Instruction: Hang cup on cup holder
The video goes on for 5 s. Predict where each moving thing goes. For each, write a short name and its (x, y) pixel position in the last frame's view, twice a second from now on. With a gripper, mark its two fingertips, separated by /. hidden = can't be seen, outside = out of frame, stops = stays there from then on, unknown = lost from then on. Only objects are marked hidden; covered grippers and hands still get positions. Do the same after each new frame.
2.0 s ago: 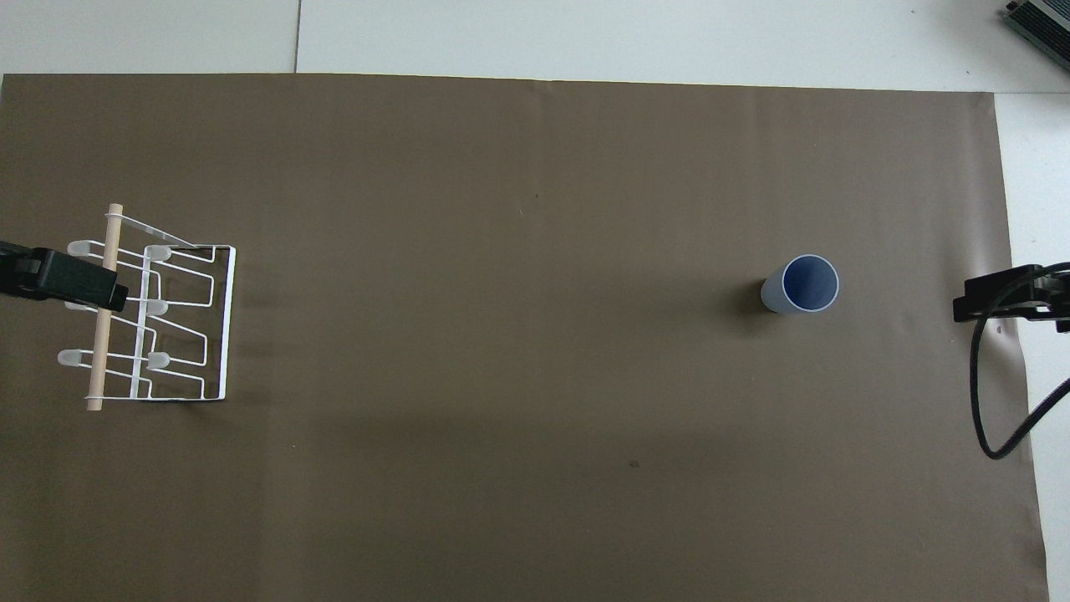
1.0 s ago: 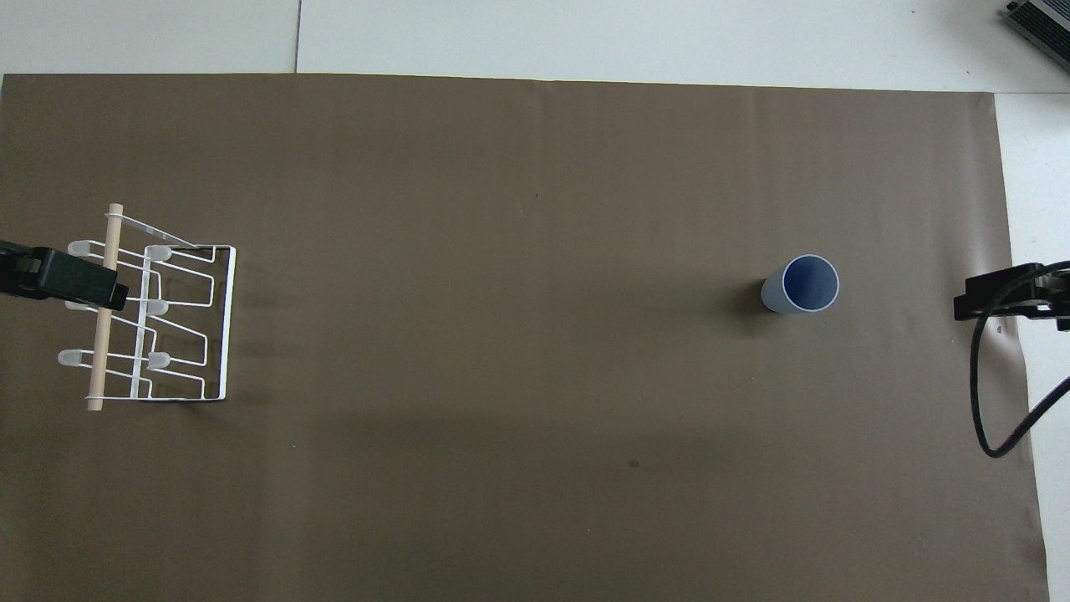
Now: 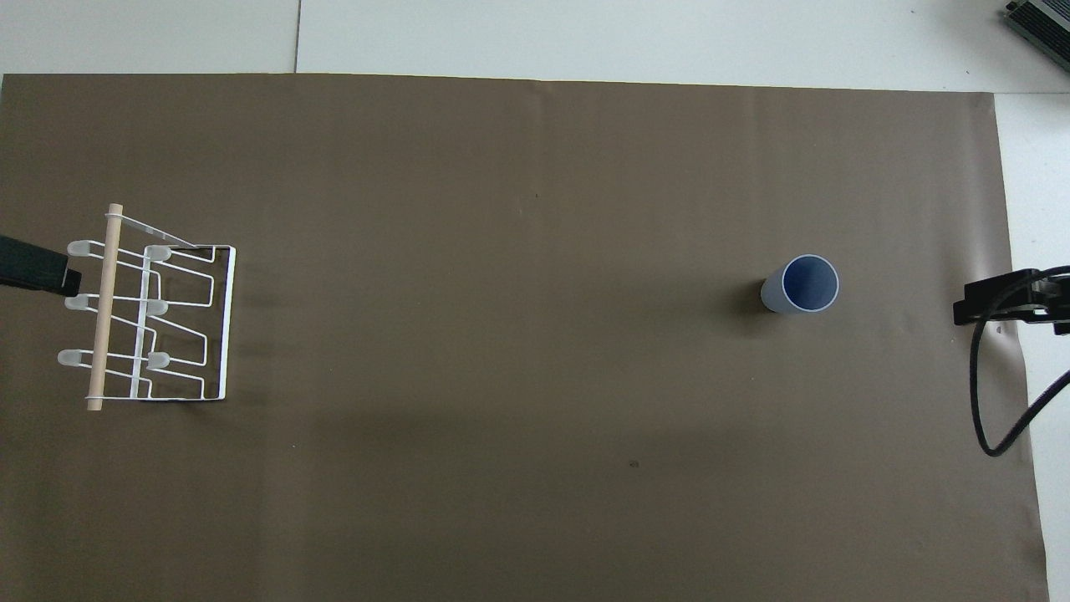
blue plastic cup: (801, 284) (801, 284) (801, 284) (801, 284) (802, 284) (802, 286) (787, 272) (753, 246) (646, 234) (642, 216) (612, 221)
robot's left gripper: (63, 277)/outside (63, 278)/outside (63, 278)/outside (63, 278)/outside (63, 277)/outside (63, 277)/outside (63, 277)/outside (63, 277)/outside (77, 273)/outside (230, 220)/(151, 272) (329, 165)/(291, 262)
robot's right gripper: (1048, 311)/(956, 304) (940, 280)/(868, 281) (883, 275)/(821, 283) (874, 281)/(813, 288) (849, 285)/(822, 288) (833, 285)/(829, 286) (808, 258)/(805, 258) (742, 240)/(740, 239) (683, 245)/(682, 244) (663, 237)/(664, 234) (604, 249)/(605, 246)

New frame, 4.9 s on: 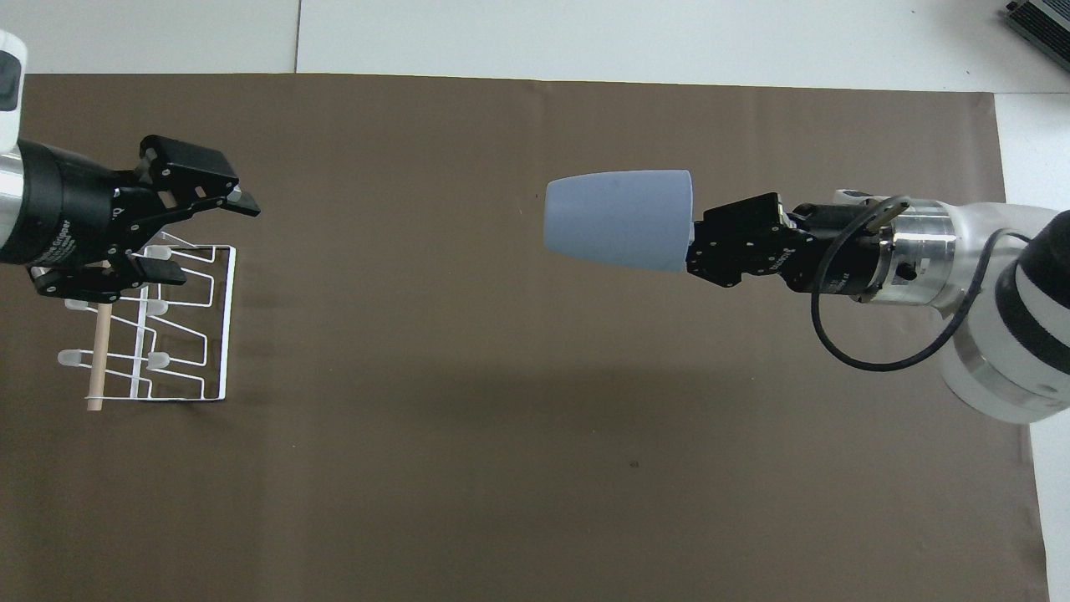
blue plastic cup: (620, 219) (572, 229) (563, 246) (561, 245) (559, 242) (557, 240) (533, 226) (446, 224) (328, 212) (191, 190) (151, 198)
robot's left gripper: (311, 168)/(268, 261) (437, 172)/(419, 273) (523, 170)/(522, 272) (561, 183)/(563, 284) (557, 195)/(560, 277) (554, 193)/(557, 276) (522, 176)/(525, 258) (439, 175)/(436, 250) (282, 164)/(274, 232) (151, 150)/(135, 213) (127, 171)/(109, 231)
robot's right gripper: (610, 247)/(611, 245) (597, 263)/(598, 260) (596, 264)/(596, 262) (589, 263)/(590, 261) (593, 256)/(593, 254) (590, 255)/(591, 253) (591, 264)/(595, 245) (642, 286)/(634, 260) (724, 291)/(682, 280) (825, 286)/(759, 289) (900, 277)/(821, 268)

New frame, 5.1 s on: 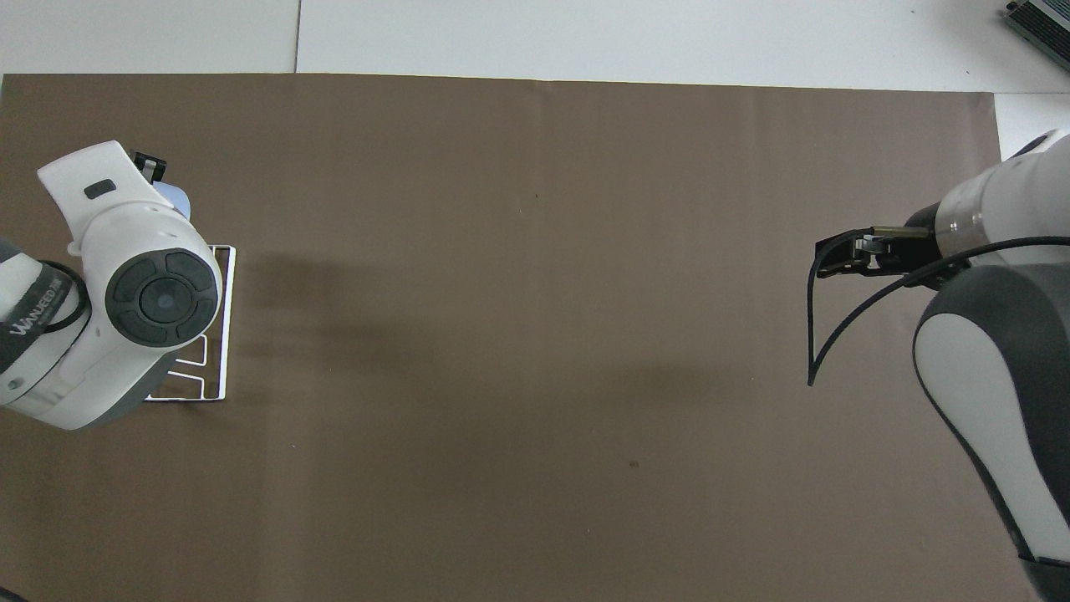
blue plastic cup: (150, 202) (146, 226) (154, 233) (177, 243) (192, 256) stops
robot's left gripper: (132, 179)/(114, 238) (123, 196)/(104, 252) (132, 200)/(114, 256) (132, 193)/(111, 261) (146, 182)/(109, 247) (180, 238)/(106, 281) (144, 264)/(43, 276) (141, 252)/(39, 252) (90, 257)/outside (60, 292)/outside (71, 293)/outside
robot's right gripper: (927, 277)/(844, 266) (1047, 296)/(954, 278) (1059, 295)/(963, 281) (1030, 292)/(934, 282) (1029, 296)/(934, 287) stops

